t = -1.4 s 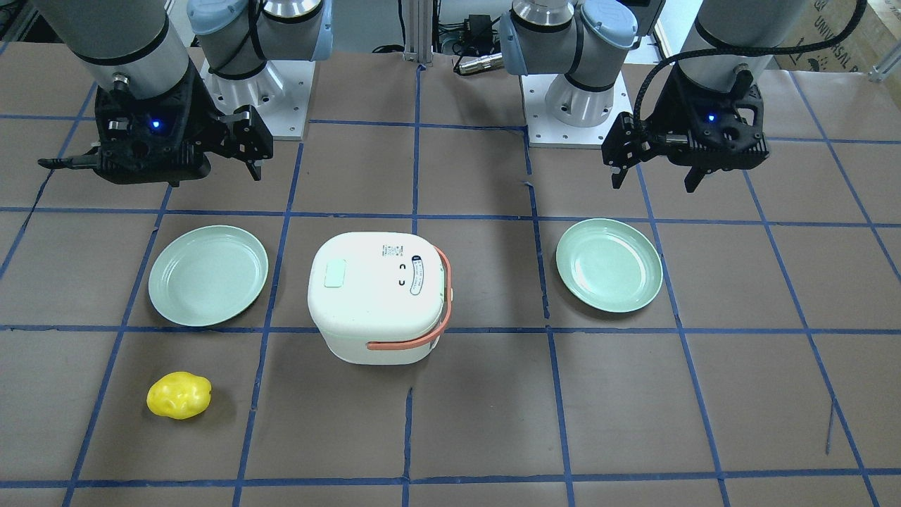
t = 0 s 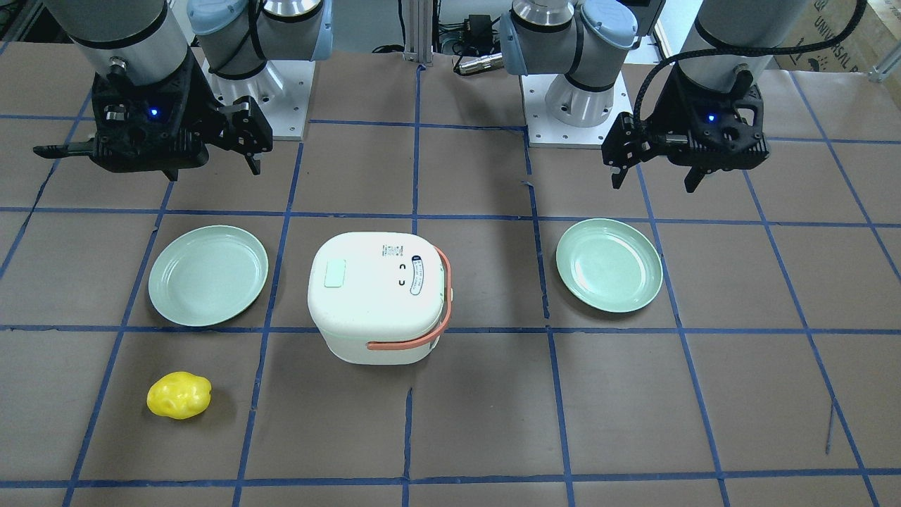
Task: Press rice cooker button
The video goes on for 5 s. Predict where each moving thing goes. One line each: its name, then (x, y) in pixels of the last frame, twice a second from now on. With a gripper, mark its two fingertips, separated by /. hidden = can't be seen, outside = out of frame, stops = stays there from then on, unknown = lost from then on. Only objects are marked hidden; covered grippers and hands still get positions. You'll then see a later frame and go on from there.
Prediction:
robot's right gripper: (253, 170)/(176, 176) (254, 169)/(177, 176) (298, 183)/(223, 184) (333, 224)/(276, 225) (331, 242)/(322, 242) (335, 265)/(330, 265) (334, 271)/(329, 271) stops

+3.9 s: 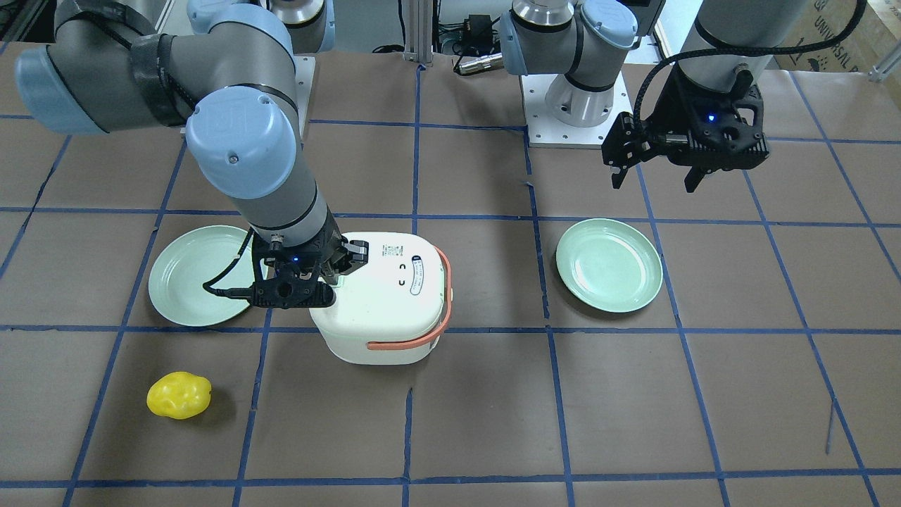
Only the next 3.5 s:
white rice cooker lid: (377, 283) (377, 283) (377, 283) (381, 281) (410, 265) (434, 251) stops
robot's right gripper: (334, 276)/(332, 276) (334, 278)/(332, 278) (334, 278)/(331, 279) (332, 264)/(324, 264) (295, 220)/(241, 221) (242, 201)/(158, 204) stops

